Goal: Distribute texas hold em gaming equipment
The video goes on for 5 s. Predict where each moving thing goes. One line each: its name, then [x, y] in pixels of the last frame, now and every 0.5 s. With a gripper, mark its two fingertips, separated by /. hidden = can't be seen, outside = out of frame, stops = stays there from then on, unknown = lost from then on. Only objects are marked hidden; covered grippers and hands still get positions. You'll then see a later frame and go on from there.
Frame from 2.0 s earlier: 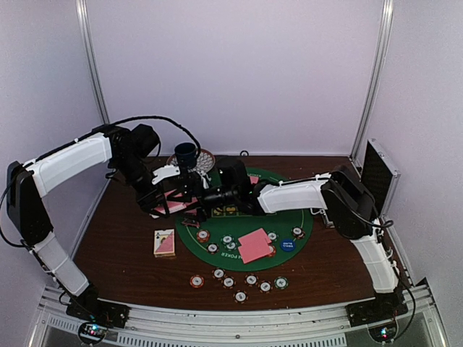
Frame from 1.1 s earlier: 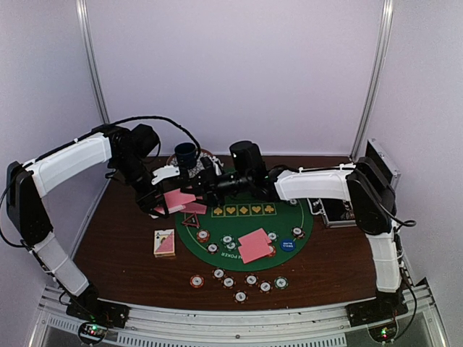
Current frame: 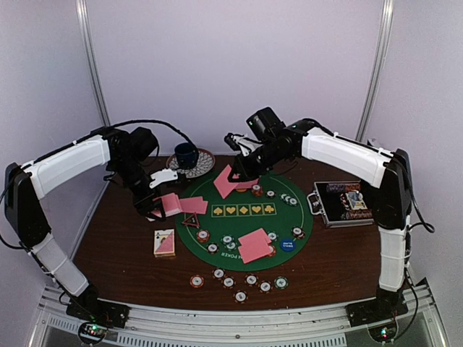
deck of red-backed cards: [165, 206] [159, 207] [153, 208] [152, 207] [152, 207] [152, 207] [153, 206] [154, 205] [156, 205] [159, 205] [161, 202]
red-backed playing card (low clubs): [226, 181] [230, 181] hidden hidden hidden hidden [221, 207] stops
red-backed playing card (many black pips): [164, 205] [158, 205] [152, 207] [151, 206] [151, 206] [151, 206] [152, 204] [153, 203] [155, 203] [158, 203] [160, 200]
robot's left gripper: [162, 206]/[164, 220] [155, 206]/[158, 220] [148, 208]/[151, 222] [148, 208]/[150, 221] [148, 208]/[151, 222] [148, 208]/[151, 222] [148, 207]/[150, 221] [148, 205]/[151, 219] [150, 204]/[153, 217] [155, 205]/[159, 219] [158, 201]/[161, 214]
robot's right gripper: [229, 181]/[229, 181] [233, 181]/[233, 181] [230, 192]/[230, 192] [225, 208]/[225, 203] [227, 217]/[229, 193] [222, 205]/[233, 180] [228, 214]/[240, 189] [222, 160]/[246, 151] [197, 190]/[216, 200] [174, 188]/[190, 204] [165, 194]/[179, 210]

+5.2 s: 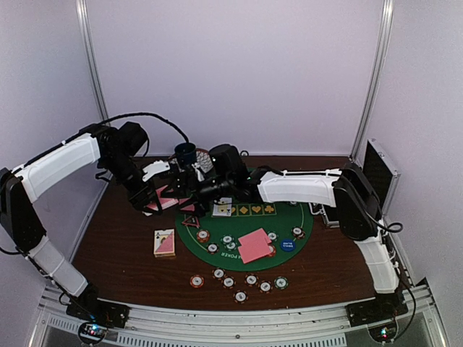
red-backed playing card (many black pips): [161, 198] [162, 198] [166, 197] [170, 195] [172, 193] [204, 180] hidden hidden hidden hidden [234, 205]
robot's right gripper: [162, 194]/[176, 210] [160, 195]/[171, 211] [169, 192]/[178, 205] [175, 189]/[181, 197] [178, 194]/[178, 195] [213, 175]/[213, 175] [239, 176]/[239, 176] [234, 195]/[234, 195] [234, 202]/[234, 202] [235, 215]/[236, 198] [222, 170]/[243, 148]

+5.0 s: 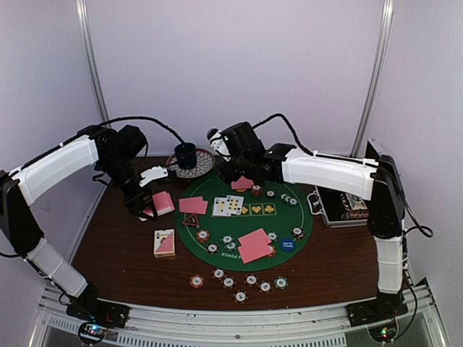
red-backed playing card (few black pips): [157, 203] [157, 202] [157, 201] [158, 200] [158, 199] [160, 199] [160, 199] [161, 199] [166, 197] [170, 196] [179, 193]
robot's right gripper: [222, 167]/[244, 146] [204, 172]/[229, 168] [183, 188]/[200, 202] [165, 192]/[179, 211] [159, 192]/[171, 211] [165, 193]/[175, 209] [165, 195]/[178, 211] [154, 200]/[166, 217] [167, 195]/[177, 209] [172, 192]/[181, 204] [175, 187]/[178, 193]

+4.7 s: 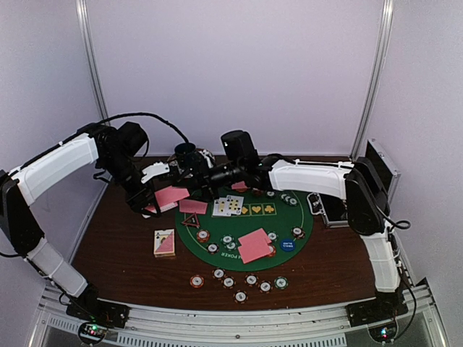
red-backed playing card (few black pips): [171, 196] [184, 191] [213, 175] [233, 168] hidden hidden [239, 206] stops
robot's right gripper: [173, 185]/[181, 197] [178, 192]/[179, 193] [221, 173]/[221, 173] [247, 189]/[247, 189] [241, 195]/[241, 195] [239, 213]/[241, 197] [234, 197]/[245, 171] [212, 173]/[236, 161] [180, 187]/[198, 197] [170, 191]/[185, 209] [158, 191]/[171, 211]

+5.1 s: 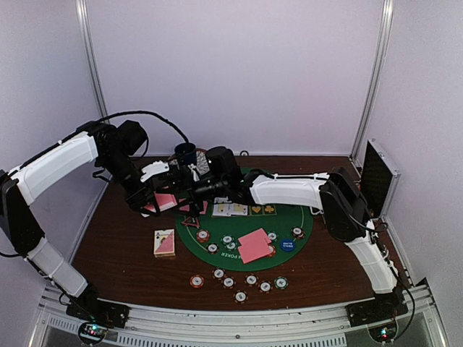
red-backed playing card: [159, 198] [161, 200] [163, 198] [166, 197] [166, 196] [165, 195] [164, 193] [199, 193] [246, 192] [252, 201] [255, 204]
robot's right gripper: [157, 192]/[171, 211] [162, 195]/[172, 210] [170, 193]/[181, 208] [168, 199]/[177, 211] [176, 192]/[182, 200] [175, 189]/[178, 193] [172, 192]/[173, 195] [198, 189]/[198, 189] [255, 190]/[255, 190] [259, 201]/[259, 201] [262, 203]/[265, 207]

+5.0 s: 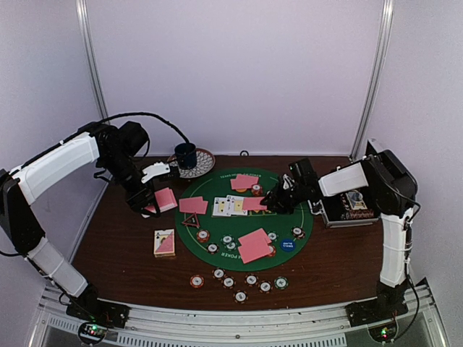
deck of red-backed cards: [161, 202] [161, 202] [161, 202] [161, 201] [162, 201] [162, 203] [162, 203] [161, 206] [158, 215] [156, 231] [156, 238]
red-backed playing card: [160, 200] [160, 200] [161, 199] [161, 199] [162, 199] [165, 200] [173, 198] [182, 197] [229, 200] [251, 208] [252, 209]
robot's left gripper: [156, 201]/[159, 215] [156, 202]/[159, 215] [157, 201]/[160, 215] [158, 201]/[161, 214] [158, 201]/[161, 214] [157, 204]/[160, 217] [157, 204]/[160, 217] [157, 205]/[160, 219] [155, 213]/[158, 226] [152, 229]/[154, 242] [151, 239]/[153, 253]
robot's right gripper: [261, 203]/[266, 207] [256, 190]/[270, 200] [186, 191]/[201, 205] [169, 193]/[183, 209] [158, 198]/[171, 214] [169, 198]/[177, 209] [174, 194]/[180, 203] [182, 196]/[182, 196] [239, 193]/[239, 193] [256, 206]/[256, 206] [258, 207]/[258, 207]

